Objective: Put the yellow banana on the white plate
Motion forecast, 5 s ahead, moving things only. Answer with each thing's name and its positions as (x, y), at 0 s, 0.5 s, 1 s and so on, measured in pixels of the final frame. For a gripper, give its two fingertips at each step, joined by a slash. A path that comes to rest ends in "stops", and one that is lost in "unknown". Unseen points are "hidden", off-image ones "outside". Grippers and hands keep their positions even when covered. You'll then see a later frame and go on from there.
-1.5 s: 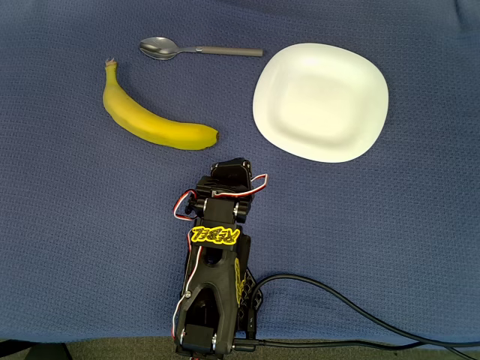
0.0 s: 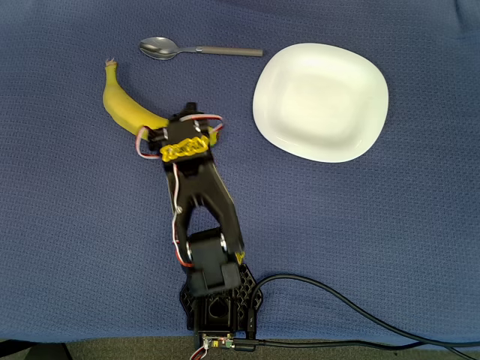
yellow banana: (150, 123) (150, 123) (150, 123) (150, 123) (150, 123) (150, 123) (150, 123) (152, 120) (154, 116) (163, 104) (202, 99)
black robot gripper: (193, 138)/(192, 133) (183, 129)/(189, 114) (174, 120)/(185, 96) (161, 129)/(185, 95) (147, 139)/(185, 94) (147, 138)/(172, 104) (146, 137)/(160, 113) (149, 134)/(161, 110) (152, 130)/(162, 106) (162, 118)/(172, 92) (202, 114)/(209, 86)

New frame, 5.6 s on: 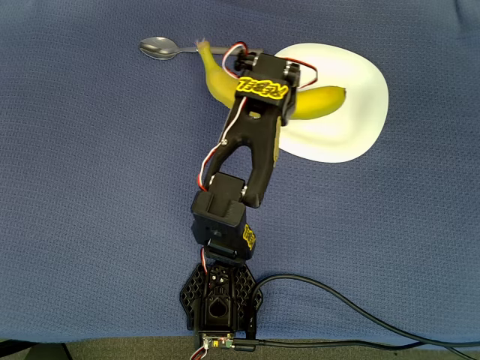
yellow banana: (259, 100) (293, 102) (325, 97) (338, 115) (330, 114) (321, 113) stops
black robot gripper: (261, 115)/(265, 86) (294, 116)/(298, 88) (325, 111)/(329, 83) (338, 128)/(342, 102) (330, 127)/(334, 101) (322, 126)/(326, 101) (319, 125)/(323, 99) (319, 125)/(324, 90) (319, 127)/(326, 79) (321, 124)/(328, 75) (306, 124)/(314, 80)

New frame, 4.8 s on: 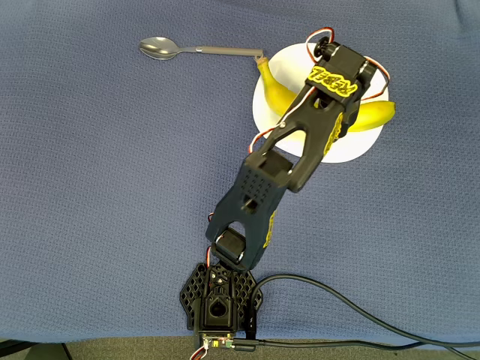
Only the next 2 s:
black robot gripper: (325, 121)/(333, 75) (278, 129)/(285, 88) (237, 154)/(238, 135) (222, 173)/(221, 162) (209, 189)/(208, 183)

